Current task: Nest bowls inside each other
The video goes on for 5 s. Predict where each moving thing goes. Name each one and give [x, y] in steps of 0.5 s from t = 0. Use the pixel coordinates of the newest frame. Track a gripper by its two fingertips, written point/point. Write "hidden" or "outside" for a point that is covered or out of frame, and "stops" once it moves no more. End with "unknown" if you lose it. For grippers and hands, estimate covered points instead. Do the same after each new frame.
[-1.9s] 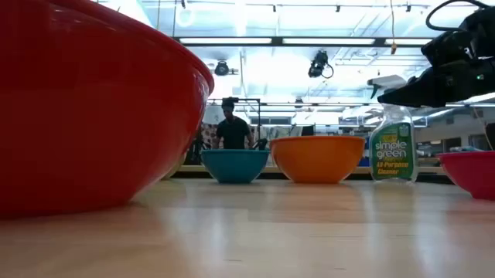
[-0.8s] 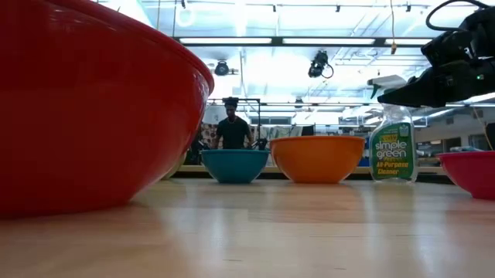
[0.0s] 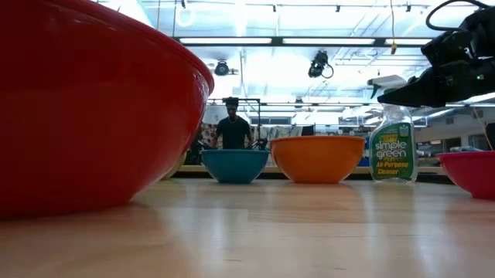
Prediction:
robot's left gripper: [137, 93]/[139, 82] [138, 75]/[138, 57] [130, 48]/[127, 30] [137, 38]/[138, 20] [142, 51]/[149, 38] [135, 47]/[143, 34] stops
robot's right gripper: [380, 99]/[376, 101] [376, 49]/[377, 55] [385, 25]/[381, 41] [353, 31]/[354, 45] [355, 78]/[364, 85] [379, 104]/[408, 111] [365, 128]/[392, 134] [357, 143]/[384, 148] [352, 146]/[376, 152] [351, 165]/[364, 167] [350, 167]/[351, 168]

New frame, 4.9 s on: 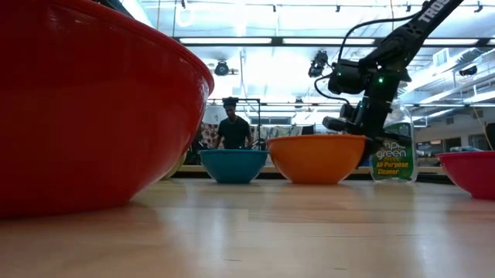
large red bowl: [87, 108] [87, 108] [87, 108] [87, 108] [87, 108] [87, 108] [97, 107] [106, 107] stops
orange bowl: [316, 159] [313, 159] [334, 141] [286, 75] [196, 20] [122, 50] hidden hidden hidden hidden hidden
robot's left gripper: [136, 49]/[143, 35] [136, 49]/[143, 35] [137, 51]/[144, 37] [138, 57]/[146, 44] [125, 64]/[130, 49] [122, 37]/[124, 19] [121, 36]/[123, 18] [121, 37]/[123, 18] [120, 39]/[122, 21] [114, 54]/[119, 39] [124, 90]/[134, 80]
robot's right gripper: [351, 168]/[355, 169] [349, 165]/[350, 165] [359, 144]/[360, 144] [309, 107]/[310, 109] [216, 57]/[218, 60] [152, 89]/[155, 92] [150, 99]/[157, 106] [134, 74]/[155, 94] [143, 65]/[169, 90] [205, 66]/[226, 79] [252, 78]/[264, 88]

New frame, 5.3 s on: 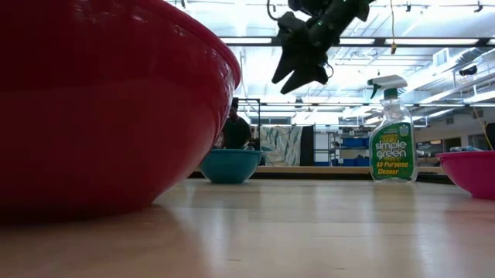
robot's left gripper: [119, 117]/[133, 111] [100, 131]/[119, 127] [99, 150]/[120, 148] [112, 162]/[133, 159] [119, 170]/[133, 168] [130, 167]/[130, 167] [120, 151]/[120, 151] [135, 107]/[135, 107] [134, 63]/[134, 63] [102, 64]/[102, 64] [73, 83]/[73, 83]
robot's right gripper: [273, 82]/[281, 93] [271, 81]/[277, 92] [268, 78]/[274, 90] [265, 75]/[271, 87] [264, 71]/[269, 84] [263, 71]/[270, 84] [266, 66]/[272, 80] [274, 72]/[279, 86] stops

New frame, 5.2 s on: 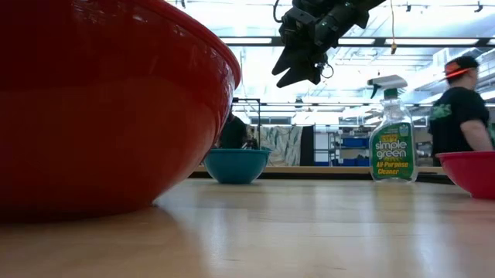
teal bowl: [236, 166] [236, 166] [236, 166] [236, 166] [236, 166] [236, 166] [234, 166] [229, 166] [229, 166] [224, 114] hidden
robot's left gripper: [68, 103]/[68, 103] [66, 122]/[71, 120] [48, 100]/[62, 87] [149, 88]/[161, 74] [194, 130]/[207, 122] [186, 153]/[202, 145] [194, 174]/[209, 167] [196, 181]/[209, 175] [205, 176]/[206, 176] [211, 150]/[211, 150] [171, 60]/[172, 59]
robot's right gripper: [272, 73]/[277, 86] [272, 72]/[276, 85] [270, 78]/[275, 90] [284, 89]/[289, 100] [300, 83]/[306, 93] [316, 87]/[323, 99] [309, 84]/[316, 97] stops

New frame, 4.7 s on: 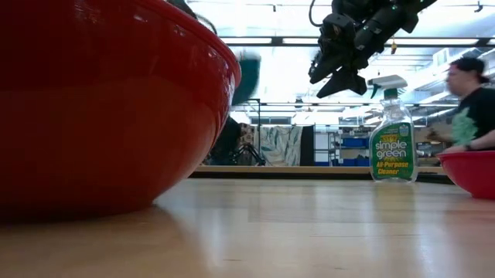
robot's left gripper: [209, 113]/[210, 113] [119, 47]/[119, 45] [72, 121]/[73, 120] [78, 147]/[79, 147] [76, 143]/[89, 139] [102, 85]/[103, 74] [154, 42]/[154, 27] [171, 31]/[170, 16] [168, 31]/[165, 12] [165, 38]/[165, 20] [170, 38]/[173, 22]
robot's right gripper: [310, 82]/[317, 97] [309, 78]/[313, 92] [311, 72]/[312, 87] [311, 71]/[312, 87] [325, 81]/[326, 97] [346, 92]/[343, 106] [350, 76]/[351, 90] [368, 76]/[375, 93] [397, 84]/[395, 92] [471, 65]/[456, 81] [490, 143]/[468, 149]

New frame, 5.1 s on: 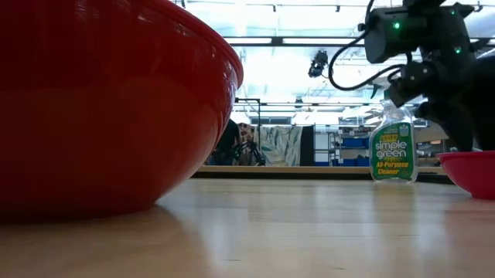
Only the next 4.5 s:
small pink bowl: [481, 175] [481, 175] [479, 175] [412, 118] [345, 61] [267, 15] [145, 14] hidden hidden hidden
robot's left gripper: [170, 38]/[173, 22] [170, 38]/[172, 24] [174, 29]/[177, 13] [174, 30]/[177, 13] [174, 30]/[177, 12] [163, 6]/outside [153, 5]/outside [149, 12]/outside [146, 9]/outside [106, 20]/outside
robot's right gripper: [491, 149]/[469, 154] [480, 175]/[467, 176] [473, 174]/[471, 174] [442, 156]/[441, 157] [374, 86]/[374, 88] [265, 35]/[266, 40] [164, 13]/[166, 18] [133, 73]/[135, 77] [140, 89]/[143, 92] [185, 82]/[188, 85]

